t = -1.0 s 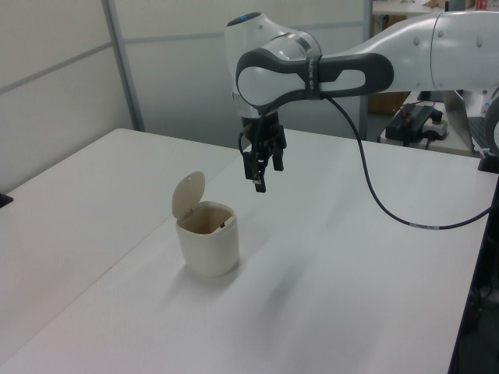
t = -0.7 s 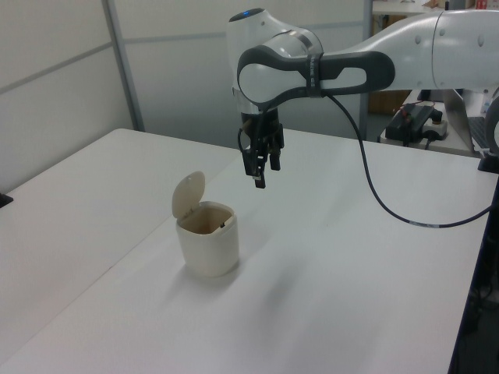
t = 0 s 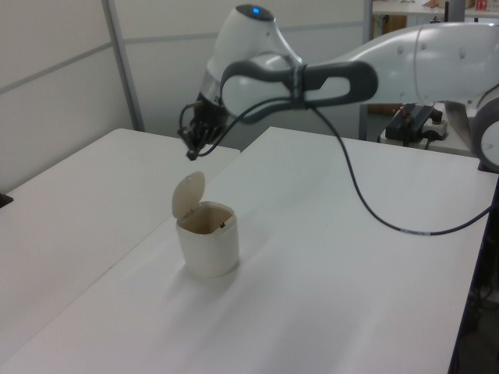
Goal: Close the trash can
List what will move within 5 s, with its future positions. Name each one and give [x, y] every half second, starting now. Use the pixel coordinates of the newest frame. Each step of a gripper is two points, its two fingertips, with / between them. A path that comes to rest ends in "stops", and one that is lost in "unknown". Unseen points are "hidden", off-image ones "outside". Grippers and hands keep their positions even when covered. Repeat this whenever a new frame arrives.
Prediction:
cream trash can lid: [189, 195] [189, 195] [196, 199] [203, 211] [204, 216] stops
gripper: [193, 157]/[191, 158] [175, 169]/[175, 169] [195, 190]/[194, 190] [218, 205]/[218, 206] [225, 218]/[225, 218] [226, 221]/[226, 221] [220, 200]/[220, 201] [239, 196]/[229, 206] [242, 187]/[222, 207] [242, 187]/[222, 208] [245, 189]/[225, 209]

